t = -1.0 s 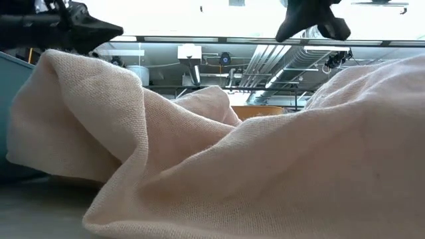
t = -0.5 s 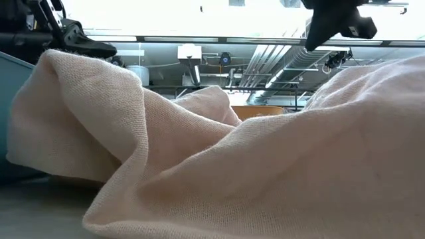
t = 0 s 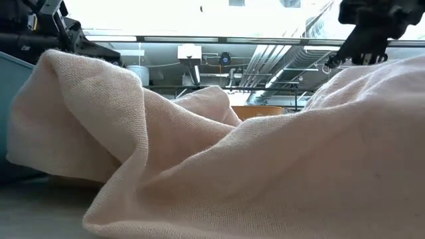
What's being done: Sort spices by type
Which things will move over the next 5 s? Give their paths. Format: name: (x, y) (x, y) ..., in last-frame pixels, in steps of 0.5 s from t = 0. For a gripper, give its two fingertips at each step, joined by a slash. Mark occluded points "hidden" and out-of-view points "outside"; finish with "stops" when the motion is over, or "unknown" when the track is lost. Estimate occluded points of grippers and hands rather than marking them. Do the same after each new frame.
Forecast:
robot's left gripper: (121, 57)/(121, 57) (121, 57)/(121, 57) (121, 57)/(121, 57) (121, 57)/(121, 57) (121, 57)/(121, 57) (121, 57)/(121, 57) (121, 57)/(121, 57) (111, 47)/(111, 47) (104, 54)/(104, 54) stops
robot's right gripper: (337, 61)/(337, 61) (335, 44)/(335, 44) (324, 62)/(324, 62) (325, 72)/(325, 72) (328, 91)/(328, 91) stops

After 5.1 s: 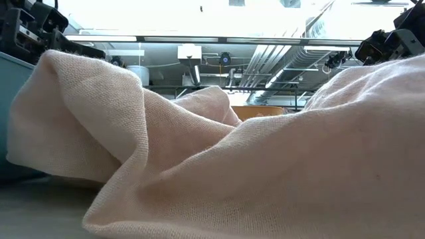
robot's right gripper: (328, 92)/(328, 92) (328, 92)/(328, 92) (337, 60)/(337, 60) stops

